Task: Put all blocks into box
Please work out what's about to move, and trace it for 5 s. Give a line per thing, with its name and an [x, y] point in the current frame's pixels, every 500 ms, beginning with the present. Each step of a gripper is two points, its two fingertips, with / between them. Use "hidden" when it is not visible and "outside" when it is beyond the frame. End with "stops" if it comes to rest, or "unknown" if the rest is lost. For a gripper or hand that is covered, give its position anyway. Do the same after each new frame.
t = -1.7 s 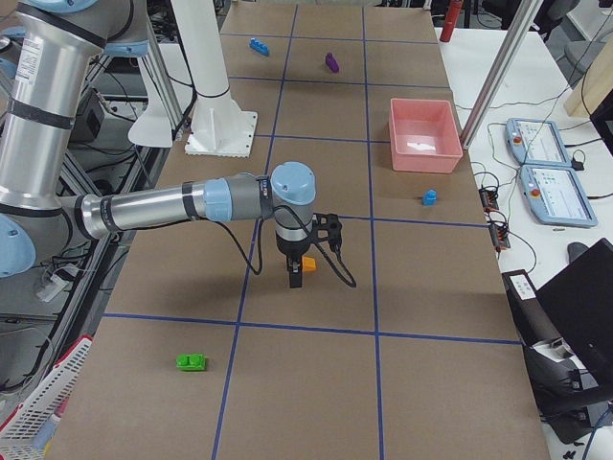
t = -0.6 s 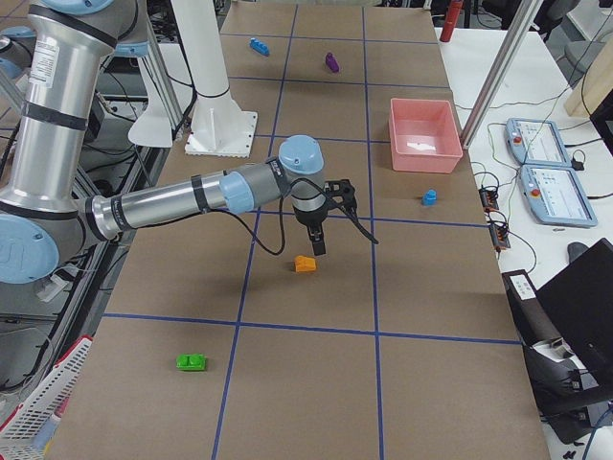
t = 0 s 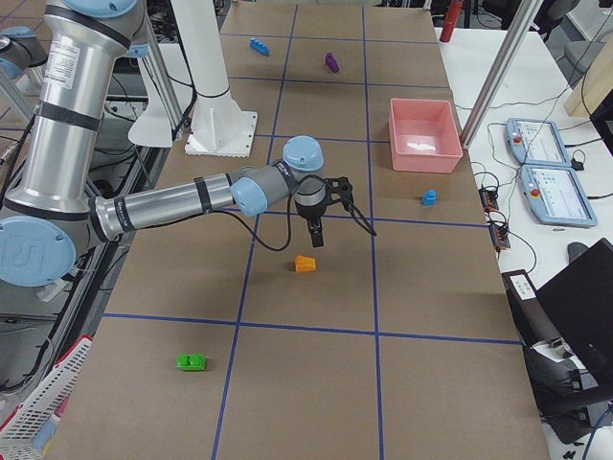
orange block: [306, 264] [306, 264] [306, 264] [306, 264] [307, 260] [315, 246] [343, 205] [387, 146] [404, 144] [421, 141] [421, 147]
robot's right gripper: [313, 223]/[318, 249] [310, 240]/[312, 265] [300, 254]/[303, 279] [300, 255]/[302, 275] [301, 255]/[302, 267] [307, 244]/[308, 253] [343, 194]/[344, 203] [383, 140]/[384, 147] [416, 113]/[417, 119] [424, 130]/[425, 135] [416, 145]/[417, 151]

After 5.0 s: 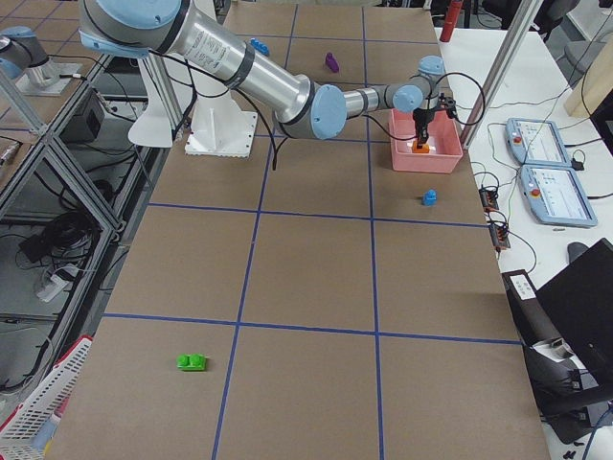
robot's left gripper: outside outside outside outside outside [345, 20]/[334, 25] [338, 41]/[324, 47] [337, 47]/[322, 53] [337, 54]/[322, 59] [335, 59]/[326, 62] [332, 58]/[326, 60]
robot's right gripper: [416, 146]/[417, 151] [414, 147]/[416, 153] [416, 138]/[419, 153] [425, 116]/[428, 131] [419, 102]/[421, 118] [377, 133]/[380, 151] [336, 158]/[338, 179] [324, 170]/[326, 191] [318, 175]/[320, 196] stops

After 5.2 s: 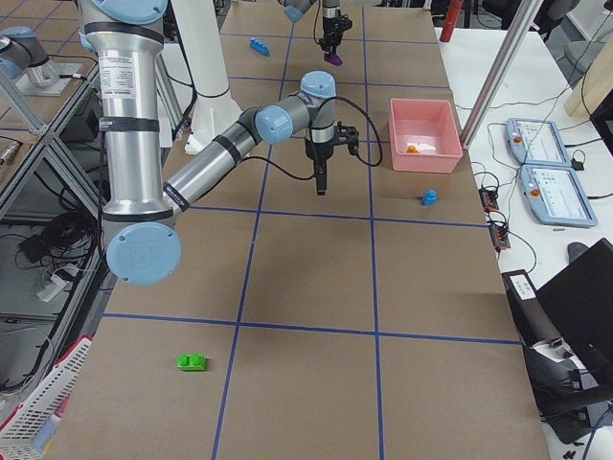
purple block: [333, 58] [350, 64] [367, 70] [390, 82] [416, 96] [415, 106] [412, 115] [411, 121] stops
robot's left gripper: [333, 56]/[328, 58] [343, 55]/[341, 58] [362, 66]/[361, 69] [388, 84]/[388, 88] [411, 93]/[412, 99] [415, 101]/[416, 106] [413, 100]/[414, 111] [405, 79]/[405, 92] [383, 50]/[377, 60] [360, 22]/[352, 30] [355, 18]/[346, 25]
robot's right gripper: [319, 173]/[321, 194] [325, 171]/[327, 192] [326, 170]/[329, 191] [329, 170]/[331, 190] [332, 170]/[335, 191] [332, 171]/[335, 192] [335, 170]/[338, 190] [364, 163]/[368, 182] [397, 170]/[402, 190] [420, 179]/[426, 198] [427, 182]/[433, 201]

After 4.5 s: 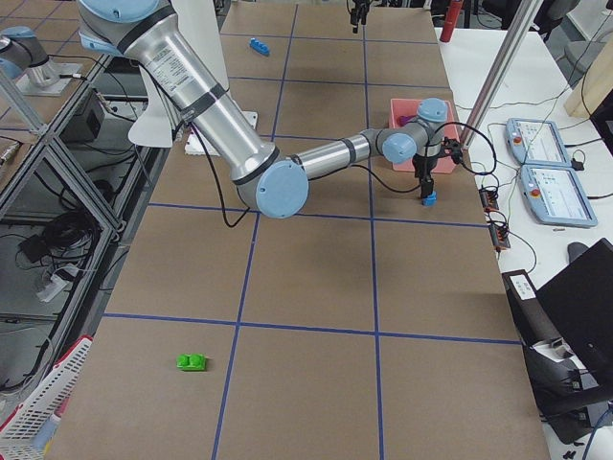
small blue block: [429, 197] [429, 197] [429, 197] [428, 197] [439, 180] [450, 157] [433, 130] [421, 116] [414, 122] [407, 128] [407, 128]
robot's left gripper: [361, 23]/[353, 31] [355, 18]/[346, 25] [354, 18]/[346, 25] [354, 18]/[346, 25] [354, 18]/[347, 25] [354, 18]/[347, 25] [354, 18]/[346, 25] [354, 18]/[347, 26] [353, 18]/[346, 25] [342, 13]/[335, 20] [330, 13]/[321, 20]
robot's right gripper: [419, 179]/[425, 198] [427, 182]/[433, 201] [426, 189]/[431, 205] [427, 193]/[430, 203] [441, 185]/[443, 192] [451, 141]/[451, 149] [435, 112]/[434, 119] [420, 113]/[419, 123] [420, 107]/[418, 123] [412, 89]/[410, 104] [384, 104]/[384, 120]

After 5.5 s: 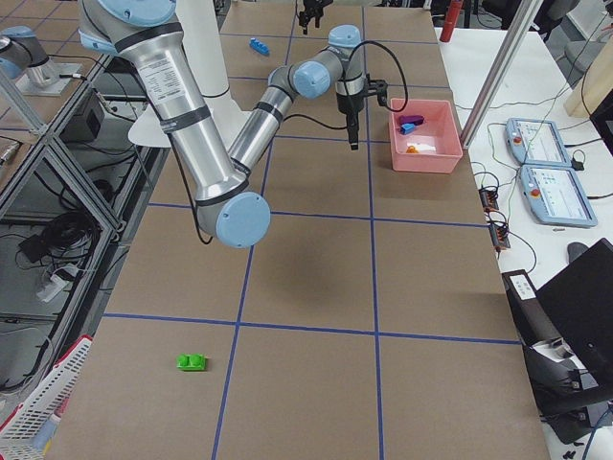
long blue block: [259, 46] [259, 46] [259, 46] [259, 46] [259, 46] [259, 46] [259, 46] [264, 49] [270, 51] [276, 54] [301, 58]
robot's left gripper: [315, 30]/[303, 36] [290, 35]/[276, 41] [281, 34]/[267, 39] [271, 39]/[257, 44] [268, 45]/[254, 49] [266, 46]/[255, 49] [265, 46]/[256, 49] [264, 47]/[257, 49] [265, 47]/[260, 49] [279, 51]/[275, 54] [296, 59]/[293, 61]
robot's right gripper: [351, 134]/[352, 152] [328, 159]/[329, 179] [309, 184]/[310, 207] [305, 191]/[305, 214] stops

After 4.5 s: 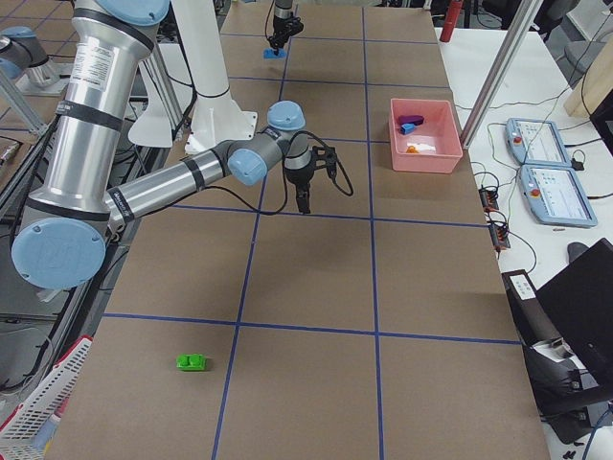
long blue block: [275, 54] [299, 58] [323, 62] [349, 66] [383, 73] [404, 85] [407, 106] [410, 127] [411, 139] [413, 144] [413, 145]
robot's left gripper: [278, 51]/[274, 53] [295, 59]/[292, 61] [318, 59]/[316, 60] [352, 60]/[352, 62] [393, 68]/[395, 71] [422, 74]/[426, 77] [426, 91]/[430, 95] [420, 109]/[424, 113] [415, 108]/[425, 117] [410, 104]/[420, 113] [387, 82]/[391, 92]
robot's right gripper: [307, 189]/[307, 212] [307, 189]/[307, 213] [308, 191]/[308, 214] [308, 191]/[308, 215] [308, 191]/[308, 215] [308, 191]/[308, 214] [308, 191]/[308, 214] [308, 191]/[308, 215] [308, 192]/[308, 215] [307, 195]/[308, 219] [299, 216]/[301, 241]

